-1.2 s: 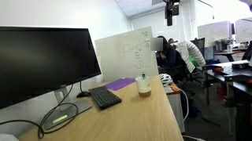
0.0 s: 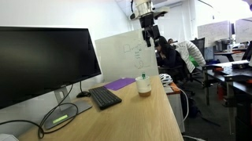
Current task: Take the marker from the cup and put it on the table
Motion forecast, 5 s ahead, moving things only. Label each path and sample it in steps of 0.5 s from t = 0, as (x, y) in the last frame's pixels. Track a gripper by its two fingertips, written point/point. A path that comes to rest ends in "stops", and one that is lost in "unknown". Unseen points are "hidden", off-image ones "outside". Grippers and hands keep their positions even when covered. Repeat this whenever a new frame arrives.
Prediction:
green and white marker: (144, 83) (144, 83) (144, 83) (144, 83) (144, 83) (144, 83) (144, 83) (144, 82) (141, 72) (139, 63) (139, 62)
gripper: (149, 47)/(157, 47) (141, 63)/(151, 64) (140, 66)/(151, 67) (143, 73)/(150, 74) (142, 77)/(144, 77) (139, 81)/(144, 82) (141, 80)/(146, 80) (142, 78)/(145, 78) (139, 73)/(142, 73) (139, 58)/(141, 58) (140, 57)/(143, 57)

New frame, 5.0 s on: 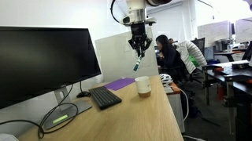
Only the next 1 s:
green and white marker: (139, 62) (144, 94) (141, 118)
gripper: (140, 57)/(143, 57) (144, 85)/(148, 85) (141, 110)/(145, 111)

